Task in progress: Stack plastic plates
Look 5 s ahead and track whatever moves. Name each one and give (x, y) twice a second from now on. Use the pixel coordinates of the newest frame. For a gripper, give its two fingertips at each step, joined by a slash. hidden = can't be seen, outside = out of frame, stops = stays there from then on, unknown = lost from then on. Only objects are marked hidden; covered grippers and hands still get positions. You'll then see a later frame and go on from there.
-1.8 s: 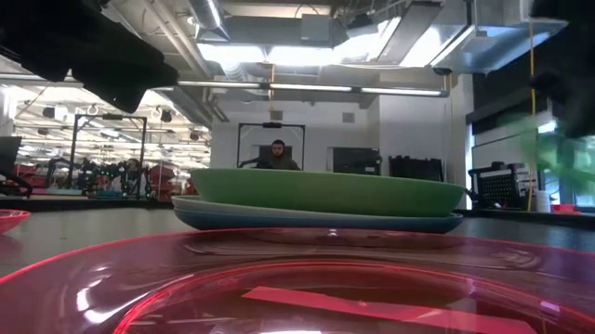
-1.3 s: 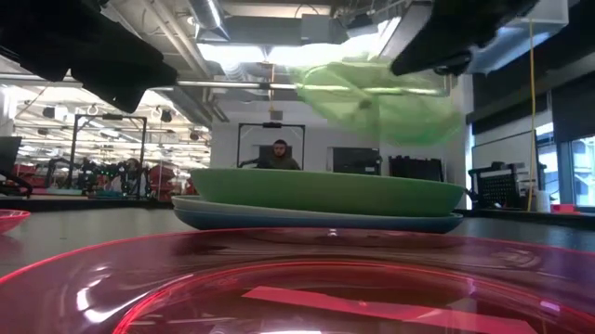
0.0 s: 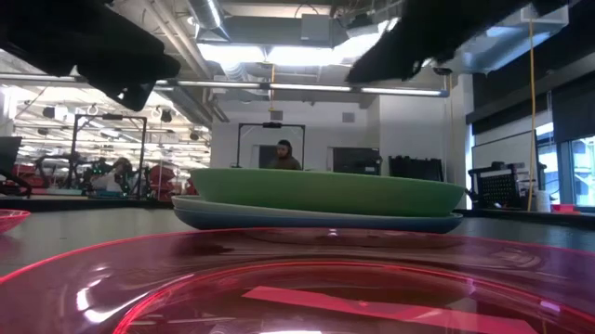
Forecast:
translucent pink plate: (2, 221) (2, 221) (2, 221) (2, 221) (1, 221) (0, 215) (4, 200) (68, 175) (209, 131) (326, 122) hidden
left gripper: (178, 64)/(175, 71) (218, 98)/(213, 105) (122, 167)/(114, 161) (2, 197)/(0, 197) (1, 204)/(0, 208) (0, 203)/(0, 210) (0, 191)/(0, 199) (50, 168)/(50, 177) (176, 124)/(174, 132) (278, 98)/(275, 106) (270, 93)/(266, 104)
right gripper: (348, 76)/(351, 83) (409, 34)/(413, 42) (412, 38)/(416, 45) (412, 62)/(417, 71) (410, 66)/(415, 75) (408, 68)/(413, 78) (409, 69)/(414, 79) (410, 71)/(415, 81) (411, 71)/(416, 81) (412, 68)/(417, 77) (522, 144)/(524, 142)

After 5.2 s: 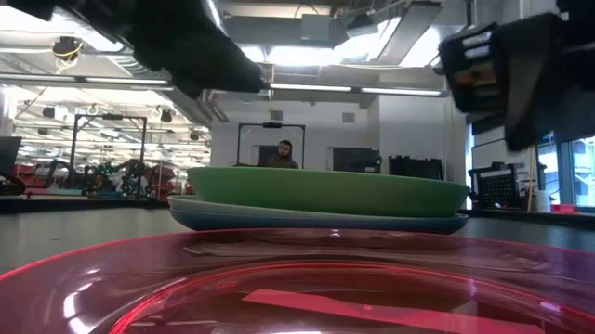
translucent pink plate with tape: (330, 302) (339, 297) (363, 288) (390, 237) (359, 76) (355, 53) (348, 84) (340, 150) hidden hidden hidden
left gripper: (262, 78)/(259, 89) (265, 83)/(261, 94) (268, 110)/(264, 124) (259, 67)/(256, 80) (237, 0)/(232, 9) (231, 2)/(227, 12) (228, 5)/(224, 14) (232, 16)/(228, 25) (237, 41)/(233, 49) (231, 33)/(227, 41) (191, 83)/(190, 90)
right gripper: (593, 199)/(593, 190) (593, 252)/(593, 260) (593, 255)/(593, 269) (593, 181)/(593, 193) (456, 0)/(463, 0) (422, 7)/(428, 11) (387, 58)/(394, 65) (362, 126)/(369, 133) (352, 119)/(358, 126) (412, 69)/(416, 75) (456, 45)/(460, 51)

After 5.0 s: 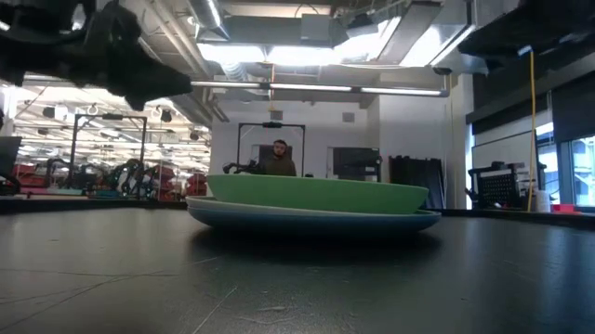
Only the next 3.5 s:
left gripper: (191, 83)/(190, 90) (174, 77)/(173, 85) (163, 72)/(163, 79) (159, 80)/(159, 87) (158, 84)/(158, 90) stops
right gripper: (456, 45)/(460, 51) (477, 55)/(480, 61) (490, 51)/(492, 57) (490, 61)/(492, 68) stops

